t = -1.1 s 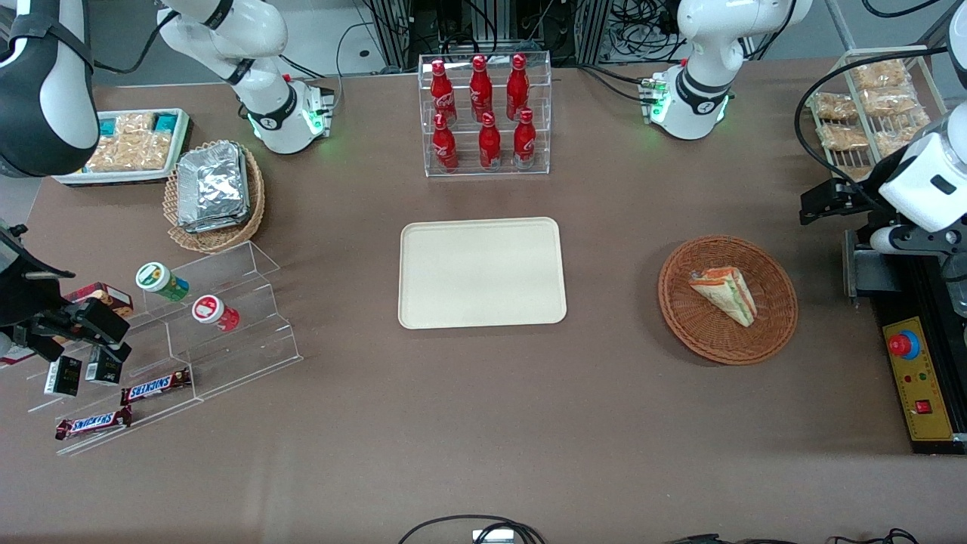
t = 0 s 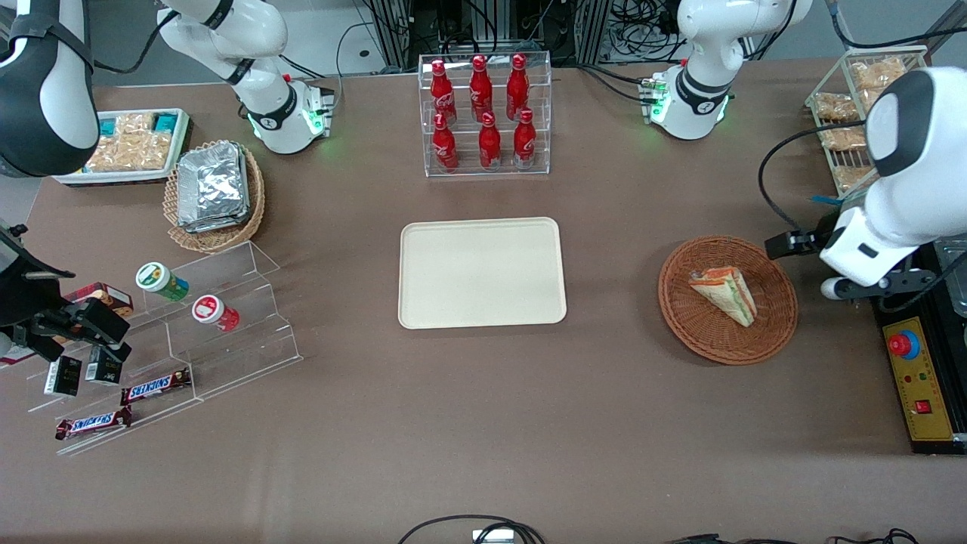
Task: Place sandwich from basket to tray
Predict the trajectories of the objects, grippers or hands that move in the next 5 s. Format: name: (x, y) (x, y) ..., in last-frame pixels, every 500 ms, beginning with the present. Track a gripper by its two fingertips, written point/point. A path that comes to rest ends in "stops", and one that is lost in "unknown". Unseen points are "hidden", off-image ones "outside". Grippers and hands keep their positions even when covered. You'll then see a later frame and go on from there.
wrapped triangular sandwich: (725, 293) (725, 293) (725, 293) (725, 293) (725, 293) (725, 293) (732, 293) (731, 288) (677, 284) (610, 272) (564, 264)
gripper: (773, 254)/(827, 247) (739, 273)/(783, 259) (732, 283)/(769, 262) (722, 298)/(751, 273) (713, 298)/(740, 273) (712, 298)/(734, 276) (724, 296)/(733, 286) (733, 281)/(740, 275) (666, 274)/(676, 270) (598, 252)/(608, 250) (544, 242)/(552, 242)

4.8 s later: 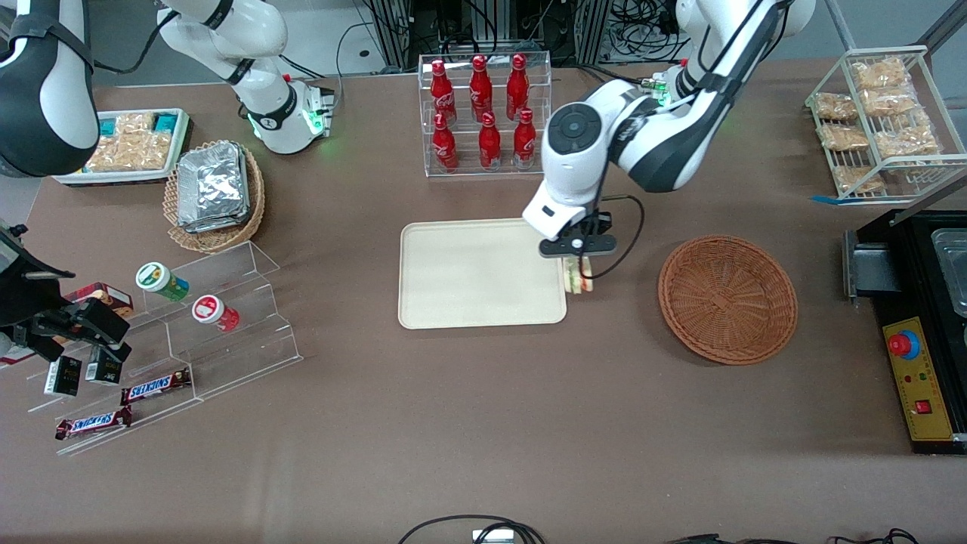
wrapped triangular sandwich: (577, 266) (549, 263) (526, 259) stops
gripper: (569, 244)/(576, 243) (531, 244)/(538, 244) (522, 247)/(528, 247) (518, 246)/(531, 246) (503, 252)/(538, 250) (522, 287)/(561, 277) (577, 312)/(618, 294) (663, 301)/(712, 285) (715, 289)/(767, 277) (736, 274)/(790, 263) (782, 254)/(838, 248)

